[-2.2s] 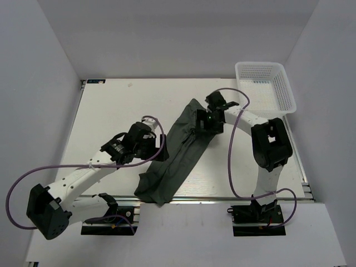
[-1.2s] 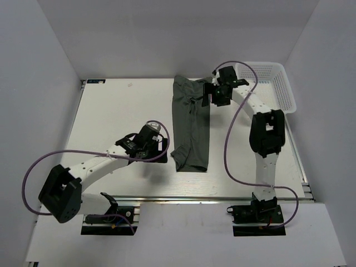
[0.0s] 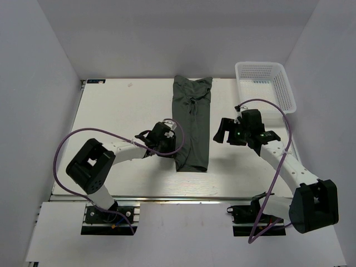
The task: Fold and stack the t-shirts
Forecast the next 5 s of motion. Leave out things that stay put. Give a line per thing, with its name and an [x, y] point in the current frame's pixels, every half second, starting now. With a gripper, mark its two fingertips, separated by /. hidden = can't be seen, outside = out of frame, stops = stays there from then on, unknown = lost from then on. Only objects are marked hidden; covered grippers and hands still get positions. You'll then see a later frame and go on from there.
robot's left gripper: [171, 154]/[176, 155] [175, 151]/[175, 151] [174, 147]/[174, 147] [176, 157]/[176, 157] [186, 166]/[186, 166] [194, 168]/[194, 168] [180, 161]/[195, 170] [170, 165]/[184, 173] [177, 162]/[189, 169] [180, 165]/[192, 172] [182, 169]/[182, 169]
robot's right gripper: [214, 138]/[229, 140] [215, 143]/[230, 145] [216, 145]/[231, 147] [217, 147]/[232, 148] [217, 150]/[232, 151] [217, 151]/[232, 152] [215, 151]/[230, 152] [203, 153]/[214, 152] [202, 153]/[213, 154] [202, 153]/[213, 154] [202, 156]/[213, 158]

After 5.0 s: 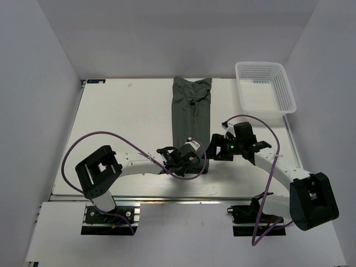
robot's left gripper: [181, 169]/[182, 169] [177, 168]/[177, 168] [172, 169]/[175, 171] [183, 162]/[187, 164] [192, 169]/[192, 169] [186, 154]/[200, 165] [155, 163]/[172, 168] [162, 168]/[178, 171] [175, 176]/[175, 176] [178, 175]/[178, 175] [179, 144]/[179, 144]
robot's right gripper: [202, 157]/[214, 158] [204, 159]/[215, 161] [204, 159]/[216, 162] [204, 159]/[217, 161] [207, 159]/[221, 161] [207, 161]/[221, 163] [202, 164]/[215, 167] [202, 166]/[211, 169] [205, 172]/[205, 172] [207, 176]/[207, 176] [199, 143]/[199, 143]

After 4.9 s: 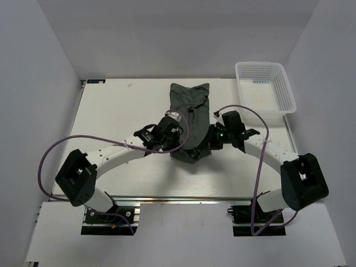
dark grey-green t-shirt: [190, 122] [190, 117] [190, 115] [191, 113] [191, 112] [191, 112] [191, 112] [191, 112] [191, 134] [188, 151] [184, 153]
robot's left gripper: [180, 148]/[180, 148] [176, 122]/[176, 122] [174, 112]/[174, 112] [178, 108]/[178, 108] [164, 113]/[178, 112] [168, 136]/[181, 137] [170, 138]/[180, 139] [179, 138]/[179, 138] [178, 156]/[178, 156] [175, 176]/[175, 176] [167, 165]/[167, 165]
robot's right gripper: [199, 147]/[199, 147] [202, 120]/[202, 120] [205, 111]/[205, 111] [206, 108]/[206, 108] [201, 107]/[213, 111] [205, 135]/[217, 138] [204, 133]/[214, 137] [209, 136]/[209, 136] [213, 153]/[213, 153] [216, 169]/[216, 169] [207, 157]/[207, 157]

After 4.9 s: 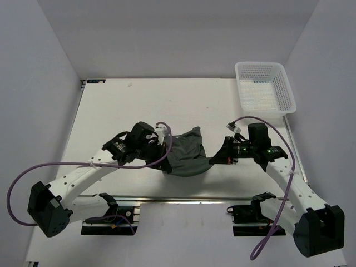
dark grey-green t-shirt: [185, 154] [180, 150] [180, 148] [181, 145] [183, 148] [186, 149] [187, 148] [187, 147] [185, 144] [181, 139] [180, 137]
robot's left gripper: [171, 170]/[171, 170] [161, 150]/[161, 150] [161, 142]/[161, 142] [166, 140]/[166, 140] [169, 167]/[169, 167] [177, 160]/[177, 160] [177, 152]/[177, 152] [170, 145]/[170, 145] [164, 135]/[164, 135] [159, 127]/[163, 126] [154, 121]/[166, 121]
robot's right gripper: [209, 161]/[209, 161] [205, 148]/[205, 148] [205, 140]/[205, 140] [208, 139]/[208, 139] [212, 156]/[212, 156] [215, 150]/[215, 150] [217, 145]/[217, 145] [214, 136]/[214, 136] [206, 124]/[206, 124] [198, 118]/[199, 119] [195, 115]/[205, 118]

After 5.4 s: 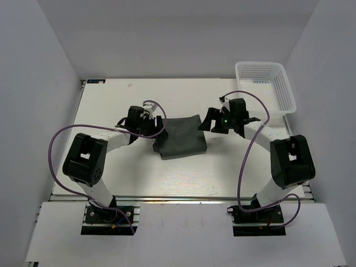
dark grey-green t-shirt: [180, 137] [181, 137] [181, 137] [179, 138] [179, 138] [180, 137] [168, 127] [145, 107] [118, 96] [113, 96] [110, 95]
robot's left gripper: [158, 134]/[168, 134] [167, 141]/[167, 141] [167, 134]/[167, 134] [157, 136]/[163, 136] [150, 141]/[164, 141] [163, 143]/[169, 143] [164, 127]/[165, 127] [127, 106]/[128, 107] [102, 95]/[103, 95] [84, 93]/[100, 94] [99, 90]/[111, 89]
robot's right gripper: [199, 128]/[211, 130] [200, 135]/[211, 138] [198, 137]/[209, 139] [198, 136]/[209, 138] [200, 135]/[211, 136] [201, 137]/[213, 139] [203, 141]/[215, 142] [206, 141]/[218, 143] [207, 135]/[220, 136] [208, 133]/[222, 135] [208, 131]/[222, 132]

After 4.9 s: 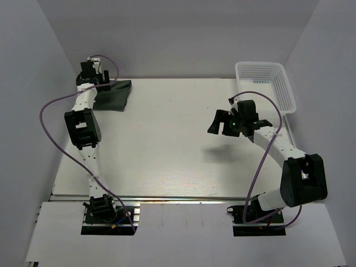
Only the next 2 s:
robot's left gripper: [93, 89]/[107, 88] [118, 100]/[123, 99] [116, 98]/[125, 97] [105, 84]/[119, 80] [127, 122]/[142, 119]
robot's right gripper: [208, 131]/[222, 133] [208, 132]/[222, 133] [208, 132]/[222, 133] [207, 130]/[220, 130] [212, 142]/[225, 141]

